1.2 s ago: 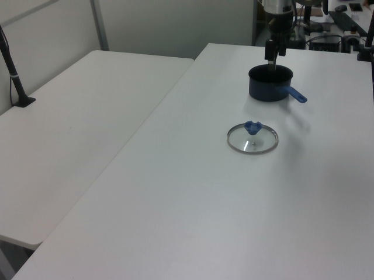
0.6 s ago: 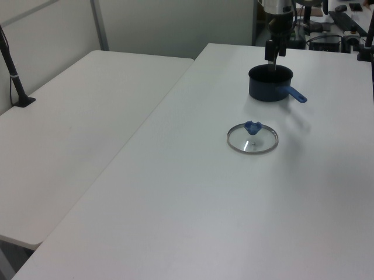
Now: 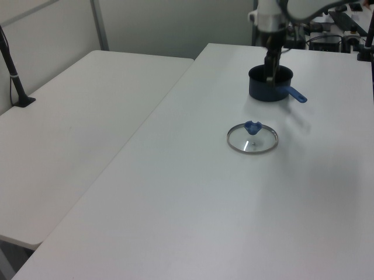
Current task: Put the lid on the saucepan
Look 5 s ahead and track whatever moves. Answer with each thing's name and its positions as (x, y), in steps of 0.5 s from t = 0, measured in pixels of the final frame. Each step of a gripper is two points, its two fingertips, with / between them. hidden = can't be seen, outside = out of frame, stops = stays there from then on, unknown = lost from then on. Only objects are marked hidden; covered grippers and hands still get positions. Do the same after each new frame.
glass lid with blue knob: (252, 138) (252, 138) (252, 138) (252, 138) (252, 138) (249, 117) (245, 87) (260, 74) (268, 71) stops
robot gripper: (270, 84)/(272, 78) (256, 116)/(258, 108) (250, 129)/(254, 121) (248, 138)/(253, 129) (251, 138)/(254, 132) (248, 115)/(251, 110) (244, 85)/(248, 80) (258, 72)/(262, 68) (265, 70)/(270, 65) stops

